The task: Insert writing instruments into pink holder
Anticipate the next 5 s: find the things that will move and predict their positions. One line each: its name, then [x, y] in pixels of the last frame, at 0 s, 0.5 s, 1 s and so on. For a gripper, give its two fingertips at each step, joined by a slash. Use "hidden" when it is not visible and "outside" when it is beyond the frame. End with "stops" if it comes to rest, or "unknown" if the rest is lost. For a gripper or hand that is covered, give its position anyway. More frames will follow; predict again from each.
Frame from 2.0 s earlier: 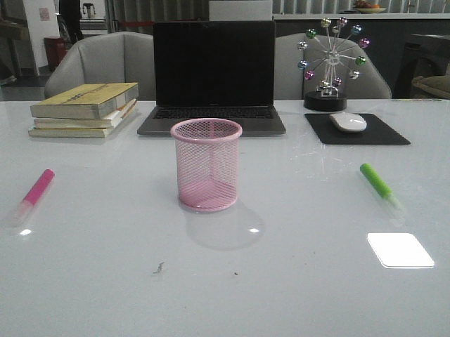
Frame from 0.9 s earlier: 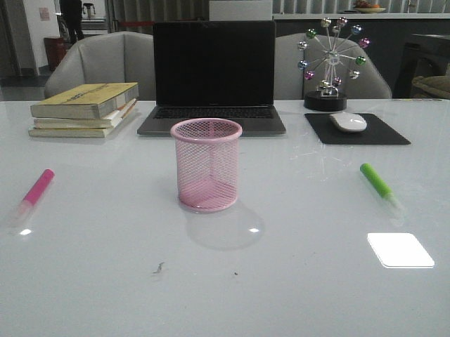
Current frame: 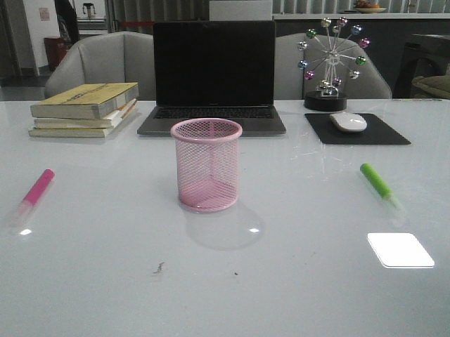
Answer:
green highlighter pen: [382, 187] [382, 187] [382, 187] [382, 187] [382, 187] [382, 187] [382, 187] [383, 187] [390, 188] [393, 186] [349, 134]
robot's right gripper: outside outside outside outside outside [396, 112]/[432, 112] [370, 157]/[401, 157] [366, 180]/[397, 180] [369, 183]/[394, 183] [370, 181]/[389, 181] [343, 133]/[360, 133]

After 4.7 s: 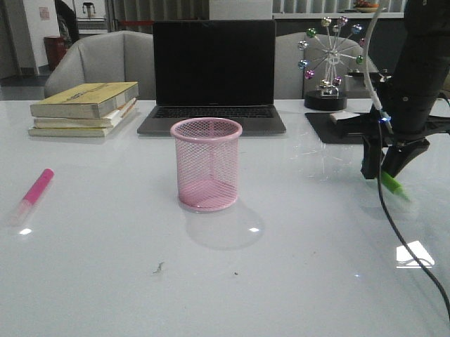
green highlighter pen: [391, 184] [328, 108] [278, 104] [229, 101] [198, 101] [198, 122] [199, 152] stops
robot's right gripper: [367, 176]/[385, 176] [307, 92]/[323, 92] [198, 4]/[216, 6] [175, 55]/[193, 55] [179, 69]/[198, 69] [179, 74]/[202, 75] [197, 34]/[224, 33] outside outside outside outside

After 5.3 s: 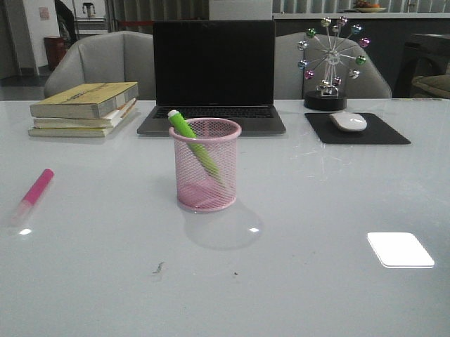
pink highlighter pen: [33, 195] [33, 195] [33, 195] [33, 195] [32, 196] [27, 197] [32, 193] [76, 128] [155, 63] [193, 72] [209, 86]
robot's left gripper: outside outside [15, 128]/[37, 125] [31, 171]/[53, 168] [28, 183]/[51, 181] [29, 190]/[52, 188] [30, 193]/[45, 192] [99, 88]/[112, 88] [176, 22]/[190, 20] [198, 18]/[213, 16] [212, 66]/[226, 64]

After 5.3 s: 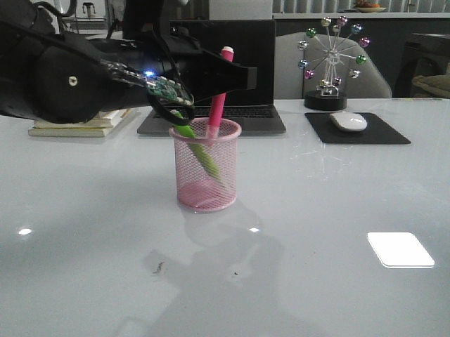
pink highlighter pen: [219, 95] [215, 132] [212, 154] stops
robot's left gripper: [221, 73]/[235, 73] [211, 66]/[238, 66] outside outside outside outside stops

